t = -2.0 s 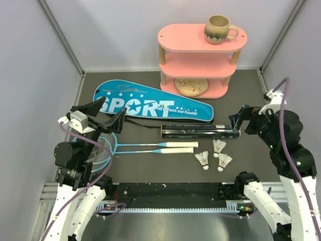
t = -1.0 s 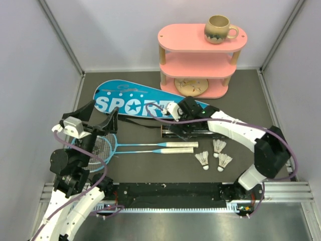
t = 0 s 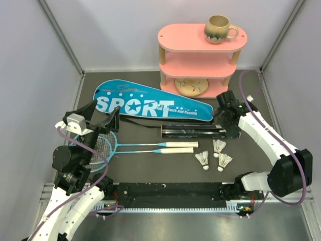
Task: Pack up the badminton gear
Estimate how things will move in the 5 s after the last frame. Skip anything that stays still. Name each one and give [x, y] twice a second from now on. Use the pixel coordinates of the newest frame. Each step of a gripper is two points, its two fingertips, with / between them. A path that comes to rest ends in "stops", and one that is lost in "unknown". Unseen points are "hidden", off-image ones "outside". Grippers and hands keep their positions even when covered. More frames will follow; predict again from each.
black shuttlecock tube: [201, 132] [201, 132] [201, 132] [203, 128] [203, 116] [193, 124] [191, 120] [183, 113] [179, 106] [179, 107] [176, 108]
clear plastic tube lid: [162, 132] [162, 132] [162, 132] [167, 136] [185, 148] hidden [157, 147] hidden [132, 112] [130, 106] [127, 105]
blue badminton racket: [134, 146] [134, 146] [134, 146] [135, 146] [135, 152] stops
robot's left gripper: [98, 99]/[119, 105] [100, 99]/[121, 105] [102, 98]/[123, 105] [104, 98]/[124, 104] [108, 97]/[127, 104] [112, 97]/[131, 103] [133, 110]/[145, 110] [158, 124]/[156, 114] [158, 121]/[155, 109] [152, 109]/[152, 100] [147, 103]/[149, 99]
robot's right gripper: [215, 118]/[226, 133] [228, 125]/[233, 141] [224, 126]/[229, 141] [231, 117]/[236, 128] [207, 94]/[219, 92] [181, 121]/[191, 107] [193, 102]/[205, 98] [207, 96]/[213, 101] [210, 92]/[210, 98] [212, 102]/[210, 108] [206, 106]/[209, 116]

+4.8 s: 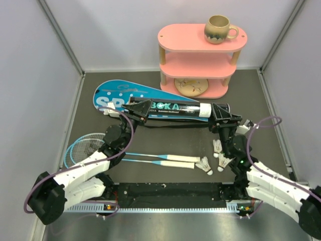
black shuttlecock tube: [179, 108] [172, 110] [169, 116] [166, 121] [164, 121] [171, 126] [173, 127] [172, 127] [172, 126] [173, 126] [176, 127]
clear plastic tube lid: [130, 104] [124, 106] [124, 106] [125, 106] [124, 107] [138, 114] [141, 118] [141, 118] [140, 117] [141, 116] [140, 122]
robot's left gripper: [151, 104]/[152, 99] [134, 98]/[139, 95] [132, 101]/[140, 98] [141, 111]/[149, 109] [140, 112]/[149, 111] [122, 123]/[134, 127] [138, 119]/[143, 121] [145, 123]/[149, 125] [139, 119]/[145, 122] [147, 117]/[147, 117] [148, 126]/[148, 126]
robot's right gripper: [213, 104]/[210, 110] [202, 111]/[215, 115] [179, 124]/[192, 113] [152, 130]/[158, 111] [149, 125]/[154, 112] [158, 127]/[162, 115] [160, 131]/[164, 118] [160, 131]/[164, 118] [160, 132]/[164, 119] [160, 132]/[164, 119] [160, 129]/[163, 117]

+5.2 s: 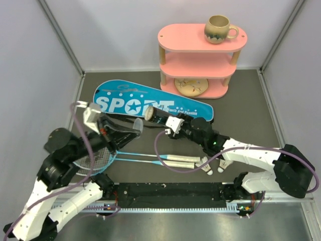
black shuttlecock tube: [180, 127] [189, 123] [194, 119] [192, 121] [188, 123] [187, 125] [174, 122] [144, 120] [146, 131] [146, 132] [146, 133]
clear plastic tube lid: [138, 127] [138, 118] [150, 131] [153, 134] [153, 134] hidden hidden [153, 134] stops
white feather shuttlecock: [204, 165] [204, 165] [204, 165] [204, 165] [204, 165] [204, 165] [204, 165] [204, 165] [204, 165] [203, 153] [201, 140]
robot's left gripper: [141, 131]/[141, 131] [145, 121]/[145, 121] [154, 130]/[155, 130] [148, 127]/[162, 130] [169, 123]/[179, 133] [182, 125]/[192, 135] [170, 123]/[180, 131] [139, 121]/[151, 130] [139, 131]/[149, 142] [138, 133]/[148, 145] [139, 133]/[148, 145]
robot's right gripper: [171, 126]/[176, 115] [177, 117]/[186, 107] [183, 112]/[193, 103] [180, 119]/[190, 112] [183, 108]/[192, 108] [180, 111]/[188, 112] [181, 121]/[195, 119] [205, 144]/[223, 147] [201, 152]/[215, 155] [204, 160]/[208, 162] [208, 144]/[208, 144]

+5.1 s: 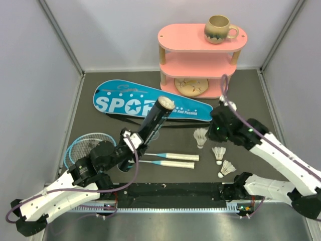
black shuttlecock tube: [146, 134] [153, 141] [154, 143] [154, 145] [152, 143] stops
white feather shuttlecock: [201, 138] [201, 105] [186, 115] [176, 124] [173, 124] [172, 118] [171, 117] [171, 117] [173, 118] [172, 121] [169, 123]
white feather shuttlecock: [219, 155] [219, 155] [219, 155] [219, 155] [219, 155] [219, 155] [219, 155] [214, 149] [207, 125] [196, 107] [189, 107]
robot's left gripper: [139, 134]/[148, 146] [147, 140]/[153, 154] [148, 142]/[154, 157] [148, 142]/[154, 157] [147, 141]/[153, 156] [144, 139]/[151, 152] [144, 139]/[151, 153] [144, 139]/[151, 153] stops
robot's right gripper: [207, 135]/[207, 135] [203, 99]/[203, 99] [185, 110]/[185, 109] [174, 125]/[179, 122] [188, 114]/[201, 109] [219, 131]/[236, 141] [220, 144]/[231, 152] [221, 150]/[221, 151] [216, 106]/[216, 106] [194, 100]/[194, 100] [190, 99]/[190, 99]

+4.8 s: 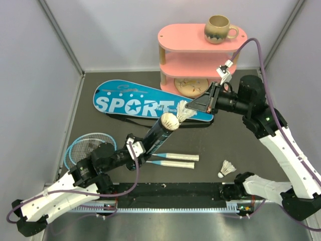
white feather shuttlecock: [185, 112] [195, 98] [175, 117] [169, 124] [166, 127] [168, 123] [164, 120] stops
white feather shuttlecock: [227, 169] [227, 169] [227, 169] [227, 169] [227, 169] [227, 169] [227, 169] [227, 169] [227, 169] [227, 173] [220, 171]
robot's right gripper: [186, 105]/[186, 105] [197, 90]/[197, 90] [175, 111]/[178, 111] [164, 127]/[171, 123] [161, 133]/[171, 128] [190, 120]/[203, 113] [226, 141]/[243, 150] [229, 158]/[243, 171] [229, 159]/[241, 171] [222, 160]/[228, 166] [213, 162]/[214, 163]

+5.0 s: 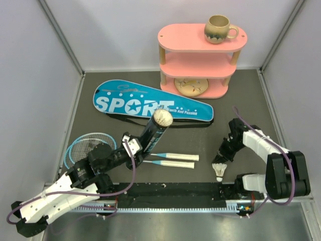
white feather shuttlecock: [162, 119] [162, 119] [163, 120] [160, 120] [164, 120] [168, 121] [170, 122] hidden hidden hidden hidden
white feather shuttlecock: [219, 171] [219, 171] [219, 171] [220, 172] [210, 139] [192, 115] [175, 118] [173, 119] [171, 120] [166, 124] [165, 122]
robot's right gripper: [213, 163]/[213, 163] [211, 140]/[214, 142] [207, 156]/[217, 157] [213, 168]/[219, 167] [206, 139]/[206, 139] [194, 90]/[194, 90] [170, 111]/[170, 111] [172, 115]/[181, 110] [172, 114]/[181, 110] [161, 128]/[171, 122] [168, 112]/[177, 105]

